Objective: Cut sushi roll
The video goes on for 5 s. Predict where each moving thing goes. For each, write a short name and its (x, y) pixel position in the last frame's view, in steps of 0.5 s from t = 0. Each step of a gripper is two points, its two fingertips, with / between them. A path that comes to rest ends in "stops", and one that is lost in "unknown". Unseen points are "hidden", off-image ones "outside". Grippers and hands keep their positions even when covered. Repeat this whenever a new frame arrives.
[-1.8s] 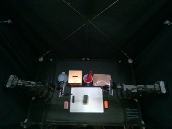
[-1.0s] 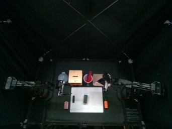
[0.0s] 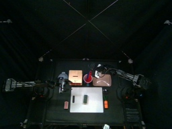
red plastic knife: (89, 77) (89, 77) (89, 77) (89, 77) (89, 77) (89, 77) (91, 78) (92, 79) (92, 81) (90, 84) (89, 85)
robot's left gripper: (72, 83)/(71, 89) (72, 82)/(71, 89) (71, 83)/(71, 89) (70, 82)/(70, 88) (70, 82)/(70, 88) (70, 82)/(70, 88) (70, 81)/(70, 87) (70, 81)/(70, 87) (72, 80)/(72, 87) (79, 82)/(78, 89) (84, 82)/(84, 88)
robot's right gripper: (92, 76)/(94, 71) (90, 74)/(91, 70) (89, 77)/(89, 73) (89, 80)/(89, 75) (89, 80)/(90, 75) (89, 78)/(89, 76) (89, 77)/(89, 76) (95, 76)/(95, 75) (96, 82)/(96, 81) (95, 86)/(95, 85) (94, 86)/(94, 85)

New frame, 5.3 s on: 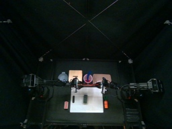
red plastic knife: (89, 85) (89, 87) (87, 92) (86, 95) stops
robot's left gripper: (85, 84)/(85, 88) (84, 87)/(84, 89) (83, 92)/(83, 94) (83, 96)/(82, 98) stops
robot's right gripper: (94, 86)/(94, 85) (94, 88)/(94, 88) (94, 94)/(94, 93) (93, 97)/(93, 97) (92, 98)/(92, 98) (92, 98)/(92, 97) (92, 97)/(92, 96) (92, 98)/(92, 97) (92, 97)/(92, 97) stops

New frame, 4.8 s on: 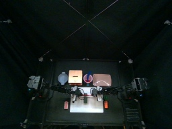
red plastic knife: (86, 95) (86, 98) (86, 99) (86, 98) (86, 99) (86, 100) (86, 101) (86, 101) (86, 102) (87, 97) (90, 91)
robot's left gripper: (83, 95)/(83, 97) (83, 99)/(83, 100) (83, 99)/(82, 101) (82, 99)/(82, 101) (82, 100)/(82, 102) (82, 101)/(82, 103) (82, 101)/(82, 103) (82, 102)/(82, 104) (82, 103)/(81, 105) (82, 97)/(81, 99) (86, 93)/(85, 95)
robot's right gripper: (92, 96)/(92, 96) (93, 99)/(93, 98) (93, 99)/(93, 99) (93, 99)/(93, 99) (93, 100)/(93, 99) (93, 101)/(93, 101) (93, 101)/(93, 101) (93, 102)/(93, 101) (93, 103)/(93, 103) (93, 98)/(93, 98) (96, 90)/(96, 90)

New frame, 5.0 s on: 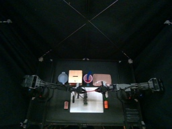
red plastic knife: (90, 91) (90, 89) (92, 84) (93, 81) (93, 79) (91, 78) (90, 77) stops
robot's left gripper: (86, 93)/(85, 95) (88, 92)/(87, 95) (85, 89)/(84, 95) (79, 84)/(79, 90) (78, 84)/(78, 90) (77, 84)/(77, 90) stops
robot's right gripper: (96, 90)/(96, 90) (95, 88)/(95, 88) (95, 85)/(95, 85) (98, 80)/(98, 80) (98, 78)/(98, 78) (94, 76)/(94, 76) (92, 79)/(92, 74) (94, 82)/(95, 76) (102, 92)/(105, 89) (105, 98)/(109, 95) (100, 95)/(103, 90)

